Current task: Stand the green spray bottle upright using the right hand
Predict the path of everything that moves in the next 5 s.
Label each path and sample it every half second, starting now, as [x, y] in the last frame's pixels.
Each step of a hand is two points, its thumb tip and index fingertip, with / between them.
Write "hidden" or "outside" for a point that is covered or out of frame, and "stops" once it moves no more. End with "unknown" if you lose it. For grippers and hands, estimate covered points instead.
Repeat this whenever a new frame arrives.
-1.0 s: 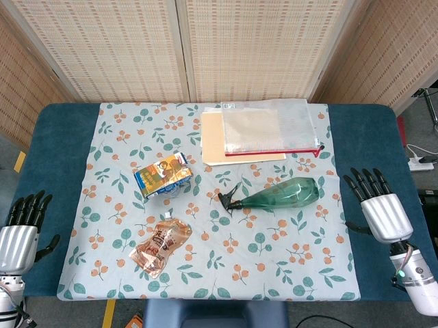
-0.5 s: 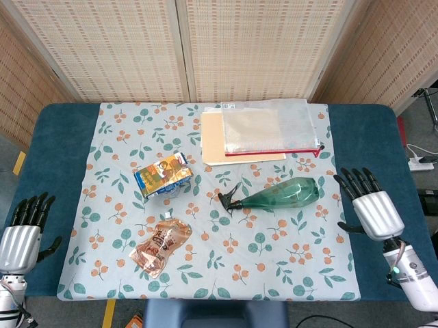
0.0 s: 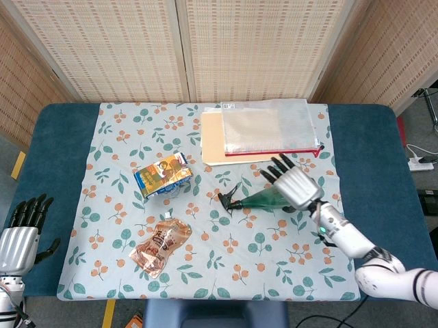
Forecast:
green spray bottle: [278, 195] [278, 195] [278, 195] [278, 196] [276, 197] [263, 193] [242, 187] [245, 191] stops
right hand: [283, 209]/[261, 171] [238, 207]/[236, 188] [228, 207]/[230, 194] [229, 207]/[231, 194] [228, 205]/[228, 193] [226, 199]/[228, 184] [229, 190]/[240, 171] [237, 191]/[251, 174] [242, 196]/[255, 178] [245, 197]/[258, 179] [247, 203]/[254, 172]

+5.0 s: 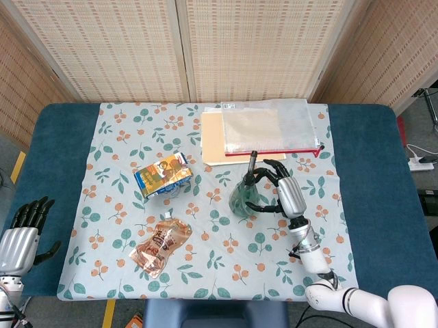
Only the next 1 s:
right hand: [247, 203]/[254, 172] [251, 208]/[257, 178] [266, 215]/[273, 169]

